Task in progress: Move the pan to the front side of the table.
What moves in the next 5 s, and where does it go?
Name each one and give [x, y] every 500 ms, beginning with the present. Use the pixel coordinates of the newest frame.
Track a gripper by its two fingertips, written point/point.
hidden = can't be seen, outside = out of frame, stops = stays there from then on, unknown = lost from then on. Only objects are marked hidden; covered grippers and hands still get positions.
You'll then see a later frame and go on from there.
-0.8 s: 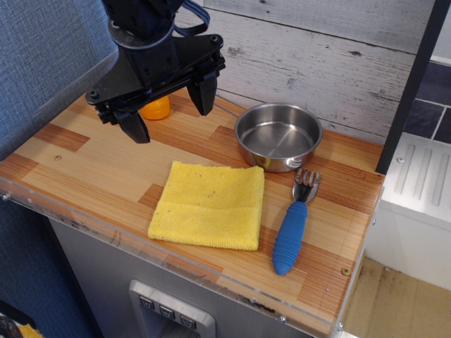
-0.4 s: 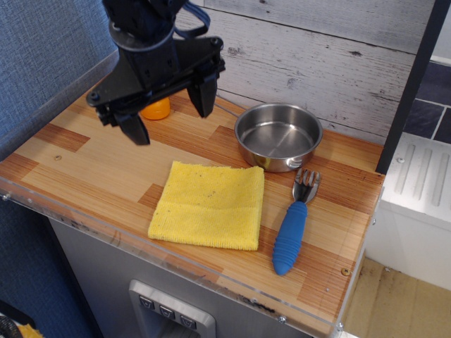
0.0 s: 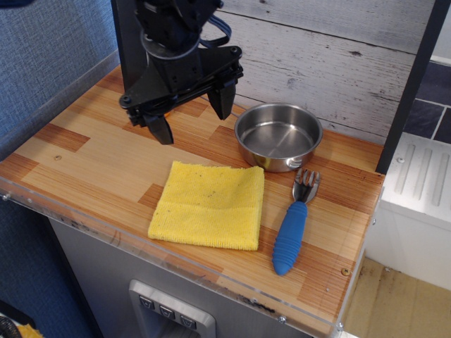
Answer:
small steel pan: [278, 137] [279, 136] [281, 135] [282, 135] [285, 134] [288, 134] [277, 123] [263, 109] [208, 92] [145, 105] [118, 138]
black robot gripper: [168, 144]/[223, 118] [190, 144]/[239, 122] [212, 145]/[255, 125] [234, 146]/[271, 128] [243, 148]/[268, 136] [249, 150]/[261, 145] [238, 135]/[248, 130] [223, 115]/[233, 110] [163, 96]/[174, 91] [97, 110]/[107, 105] [70, 144]/[81, 139]

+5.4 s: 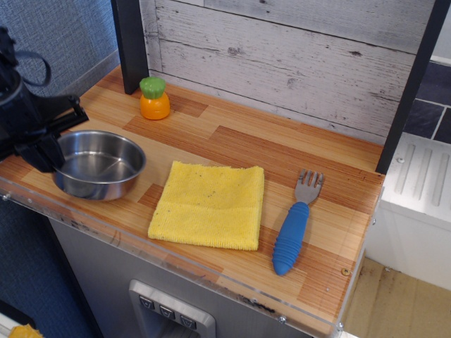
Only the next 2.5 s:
black robot gripper: [48, 172]/[59, 167] [46, 181]/[59, 175] [39, 187]/[66, 175] [27, 185]/[81, 163] [28, 123]/[88, 105] [40, 67]/[104, 54]

